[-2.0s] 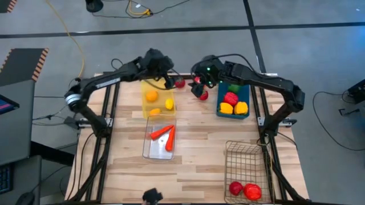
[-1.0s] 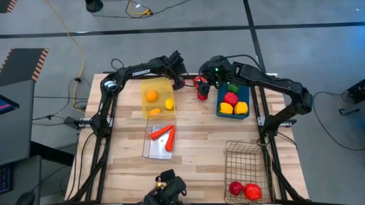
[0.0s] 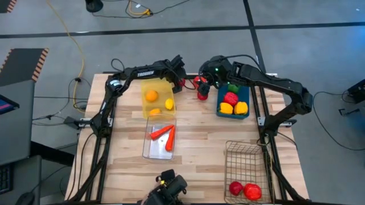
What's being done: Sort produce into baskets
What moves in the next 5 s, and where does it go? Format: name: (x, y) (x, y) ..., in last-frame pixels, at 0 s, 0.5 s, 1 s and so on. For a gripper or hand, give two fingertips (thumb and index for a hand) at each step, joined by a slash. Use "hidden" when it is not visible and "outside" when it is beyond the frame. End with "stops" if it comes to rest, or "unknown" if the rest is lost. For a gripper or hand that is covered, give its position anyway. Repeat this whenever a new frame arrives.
red strawberry: (180, 83) (180, 81) (183, 77) (181, 77) (191, 95) (200, 95) (200, 94) (200, 93) (199, 93) stops
robot's left gripper: (177, 77)/(180, 87) (178, 79)/(180, 86) (180, 74)/(183, 82) (181, 75)/(182, 83) (191, 92)/(189, 100) (200, 91)/(199, 101) (201, 90)/(200, 100) (202, 89)/(202, 100) (200, 87)/(200, 98) (196, 87)/(197, 98) (195, 86)/(196, 97)
robot's right gripper: (195, 82)/(200, 73) (197, 86)/(203, 77) (200, 95)/(205, 86) (205, 104)/(206, 93) (211, 100)/(214, 89) (206, 98)/(210, 90) (204, 97)/(206, 94) (205, 92)/(207, 93) (199, 91)/(202, 92) (195, 93)/(198, 93) (195, 92)/(199, 92)

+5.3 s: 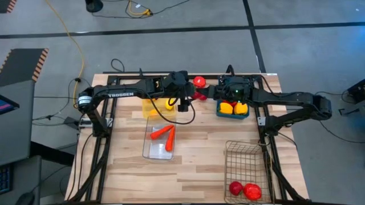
red strawberry: (196, 92) (196, 92) (196, 92) (196, 93) (196, 93) (196, 92) (197, 90) (200, 90) (210, 108) (227, 142) (243, 162)
robot's left gripper: (195, 85)/(196, 97) (195, 85)/(195, 97) (195, 85)/(196, 97) (196, 86)/(196, 98) (197, 84)/(197, 99) (195, 80)/(195, 95) (195, 80)/(195, 95) (190, 77)/(191, 93) (183, 80)/(184, 95) (183, 81)/(185, 96) (184, 83)/(186, 98)
robot's right gripper: (195, 92)/(199, 92) (195, 92)/(199, 92) (195, 91)/(199, 92) (195, 91)/(199, 92) (195, 92)/(198, 92) (196, 88)/(200, 89) (197, 87)/(201, 88) (201, 84)/(204, 85) (212, 101)/(213, 101) (226, 142)/(226, 138) (243, 162)/(246, 156)

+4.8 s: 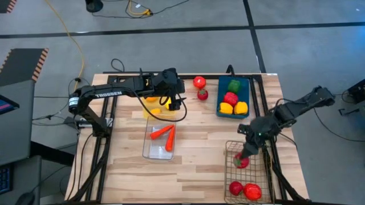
robot's left gripper: (183, 82)/(185, 96) (185, 84)/(186, 99) (186, 83)/(188, 97) (196, 85)/(198, 100) (200, 81)/(206, 93) (201, 84)/(207, 93) (200, 85)/(208, 92) (197, 86)/(206, 91) (202, 81)/(210, 89) (192, 63)/(200, 73) (189, 64)/(195, 74)
robot's right gripper: (239, 158)/(240, 154) (244, 164)/(247, 158) (244, 165)/(248, 159) (243, 167)/(248, 158) (238, 167)/(242, 161) (227, 158)/(229, 151) (221, 148)/(225, 143) (219, 145)/(221, 140) (210, 129)/(210, 121) (208, 112)/(210, 104) (203, 99)/(210, 90)

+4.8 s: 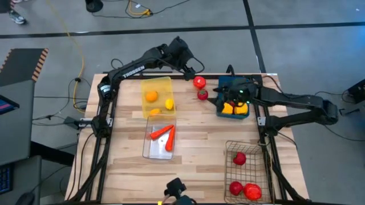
robot's left gripper: (187, 61)/(194, 71) (187, 59)/(194, 69) (170, 58)/(177, 70) (147, 74)/(155, 83) (138, 83)/(145, 91) stops
robot's right gripper: (207, 99)/(213, 90) (199, 97)/(206, 89) (197, 97)/(205, 88) (198, 97)/(206, 88) (199, 94)/(207, 87) (198, 94)/(207, 87) (199, 94)/(208, 88) (199, 95)/(208, 88) (198, 94)/(207, 86) (200, 96)/(209, 88) (201, 96)/(209, 88)

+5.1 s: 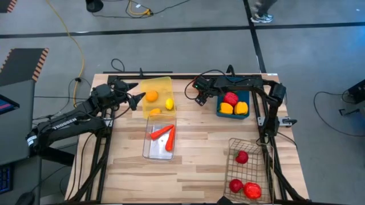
red strawberry: hidden hidden hidden (196, 97) (213, 120) hidden hidden hidden hidden (255, 165) (255, 165)
robot's left gripper: (138, 84)/(145, 92) (138, 84)/(145, 92) (136, 84)/(142, 94) (135, 91)/(139, 102) (140, 96)/(143, 108) (139, 96)/(144, 108) (141, 99)/(145, 111) stops
robot's right gripper: (201, 96)/(209, 88) (202, 95)/(208, 89) (199, 94)/(205, 86) (196, 102)/(201, 94) (213, 123)/(219, 114) (229, 151)/(234, 141) (238, 167)/(243, 156) (238, 171)/(243, 158) (237, 172)/(242, 157) (217, 145)/(221, 130) (193, 106)/(200, 94)

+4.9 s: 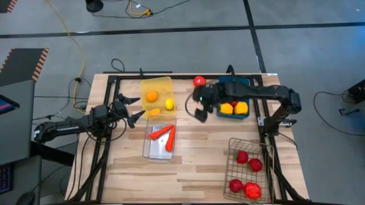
hand on the left: outside outside outside outside (303, 39)/(302, 44) (216, 39)/(216, 44) (160, 45)/(162, 49) (106, 50)/(109, 53) (52, 53)/(57, 56) (27, 53)/(34, 54) outside
robot's right gripper: (196, 113)/(202, 101) (192, 86)/(201, 78) (194, 82)/(203, 74) (192, 78)/(201, 71) (191, 84)/(200, 77) (191, 85)/(200, 79) (187, 81)/(197, 76) (190, 79)/(201, 75) (192, 79)/(204, 77) (192, 84)/(204, 82) (193, 82)/(205, 81)

